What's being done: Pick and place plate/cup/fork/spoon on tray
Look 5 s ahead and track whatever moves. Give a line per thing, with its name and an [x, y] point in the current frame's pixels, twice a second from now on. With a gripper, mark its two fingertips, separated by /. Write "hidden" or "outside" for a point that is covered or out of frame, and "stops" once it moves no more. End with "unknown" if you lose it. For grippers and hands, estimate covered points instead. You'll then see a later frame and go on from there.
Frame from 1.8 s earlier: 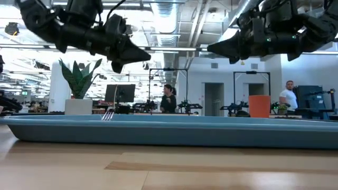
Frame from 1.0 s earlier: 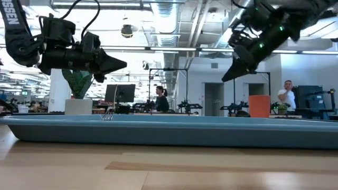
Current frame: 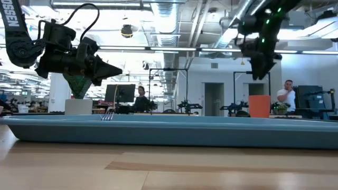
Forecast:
orange cup: [259, 109] [260, 109] [260, 107] [258, 96] [248, 90] [247, 101] [247, 104] [246, 107] [247, 107] stops
robot's right gripper: [254, 81]/[260, 81] [254, 99]/[259, 98] [255, 102]/[256, 102] [252, 86]/[253, 87] [242, 74]/[242, 74] [242, 94]/[243, 94] [241, 97]/[241, 97] [241, 97]/[241, 97] [244, 97]/[244, 97] stops

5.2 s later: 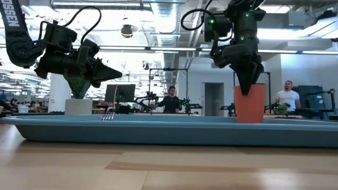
robot's left gripper: [122, 76]/[122, 76] [122, 76]/[122, 76] [122, 75]/[122, 75] [121, 75]/[121, 75] [118, 82]/[118, 82] [111, 91]/[111, 91] [100, 97]/[100, 97] [35, 85]/[33, 84] [2, 90]/outside outside outside
robot's right gripper: [246, 94]/[248, 95] [236, 77]/[240, 80] [196, 67]/[196, 68] [161, 48]/[161, 48] [166, 32]/[166, 32] [190, 29]/[190, 29] [192, 34]/[192, 34] [208, 11]/[208, 11] outside outside outside

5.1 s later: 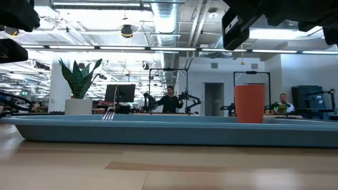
robot's left gripper: outside outside outside [2, 114]/outside outside outside outside outside outside outside outside
robot's right gripper: outside outside outside/[160, 0] outside outside outside outside stops

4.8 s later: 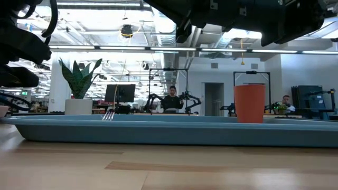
pink plate: [0, 116] [0, 116] [0, 106] [7, 71] [19, 20] [52, 6] [91, 19] [124, 35] [149, 50] [150, 44] [168, 46]
robot's left gripper: outside outside outside outside [11, 48]/[11, 48] [68, 48]/[68, 48] [101, 76]/[101, 76] [132, 85]/[132, 85] [138, 90]/[138, 90] [135, 91]/[135, 91] [142, 87]/[142, 82]
robot's right gripper: outside outside outside outside outside [162, 1]/[162, 2] outside outside [234, 34]/[219, 36] [221, 50]/[215, 49] [223, 43]/[220, 43]

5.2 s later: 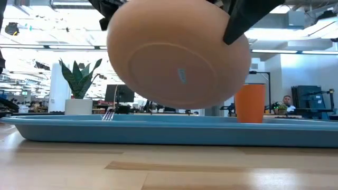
pink plate: [179, 52] [200, 87] [203, 101] [203, 112] [205, 115] [207, 118] stops
robot's left gripper: [148, 79]/[149, 73] [143, 39]/[142, 37] [124, 30]/[124, 29] [120, 40]/[120, 39] [120, 40]/[120, 40] [119, 41]/[119, 40] [119, 45]/[119, 45] [120, 54]/[120, 54] [112, 71]/[112, 70] stops
robot's right gripper: [228, 44]/[226, 45] [238, 84]/[236, 84] [243, 97]/[242, 96] [246, 118]/[244, 118] [255, 120]/[251, 119] [264, 122]/[252, 121] [261, 100]/[251, 101] [238, 41]/[237, 41] [222, 67]/[222, 67] [210, 89]/[211, 89] [201, 106]/[203, 107]

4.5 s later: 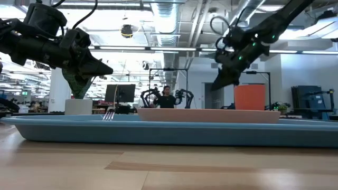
robot's right gripper: [210, 89]/[211, 89] [201, 106]/[203, 107] [196, 114]/[202, 116] [196, 114]/[201, 116] [199, 116]/[203, 117] [198, 118]/[202, 119] [197, 118]/[201, 119] [198, 119]/[202, 120] [201, 122]/[204, 122] [203, 122]/[205, 122] [190, 118]/[190, 118]

